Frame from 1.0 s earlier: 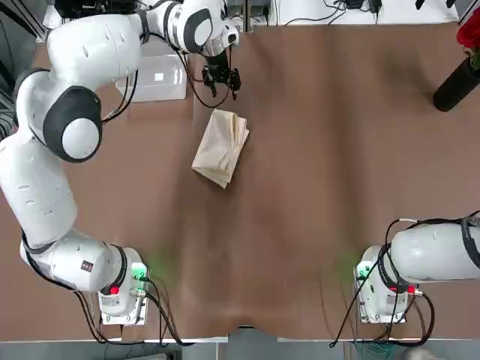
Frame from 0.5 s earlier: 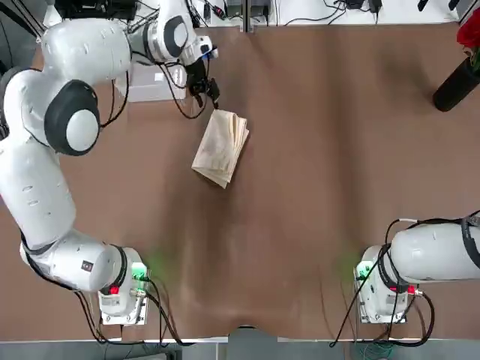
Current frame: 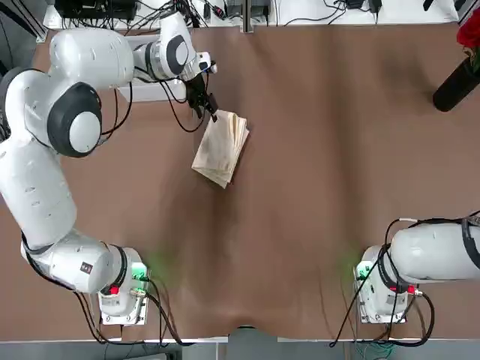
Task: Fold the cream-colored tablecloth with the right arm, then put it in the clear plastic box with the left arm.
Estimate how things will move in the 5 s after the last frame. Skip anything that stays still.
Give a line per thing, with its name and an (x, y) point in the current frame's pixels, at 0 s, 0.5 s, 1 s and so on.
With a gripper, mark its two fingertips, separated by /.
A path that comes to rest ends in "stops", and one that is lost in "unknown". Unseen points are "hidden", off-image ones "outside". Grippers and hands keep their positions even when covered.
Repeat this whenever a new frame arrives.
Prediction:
cream-colored folded tablecloth: (221, 148) (221, 148) (221, 148) (221, 148) (221, 148) (222, 149) (222, 145) (215, 134) (209, 122) (185, 94) (154, 69)
left gripper: (200, 118)/(215, 121) (197, 123)/(209, 125) (200, 128)/(214, 128) (205, 133)/(219, 133) (208, 135)/(218, 136) (213, 139)/(219, 140) (215, 136)/(217, 137) (208, 123)/(211, 124) (202, 110)/(204, 111) (179, 80)/(181, 82) (148, 57)/(150, 58)

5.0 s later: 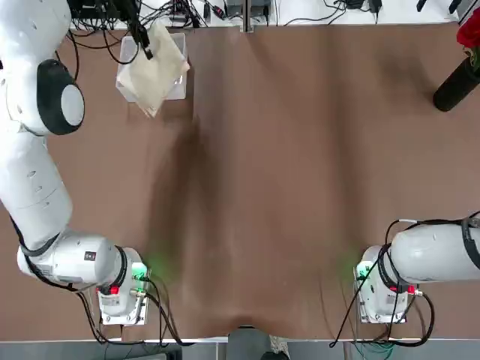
cream-colored folded tablecloth: (154, 69) (144, 62) (141, 59) (146, 61) (151, 63) stops
left gripper: (148, 57)/(150, 58) (140, 51)/(142, 52) (138, 49)/(140, 50) (144, 53)/(146, 54) (150, 57)/(152, 58) (148, 45)/(152, 47) (143, 29)/(151, 32) outside outside outside (100, 37)/(126, 38)
right gripper: (419, 11)/(451, 13) (423, 10)/(456, 12) (426, 9)/(459, 11) (425, 9)/(458, 10) (424, 8)/(457, 10) (424, 8)/(457, 10) (424, 8)/(457, 10) (424, 7)/(457, 9) (425, 4)/(458, 6) (425, 2)/(458, 4) outside

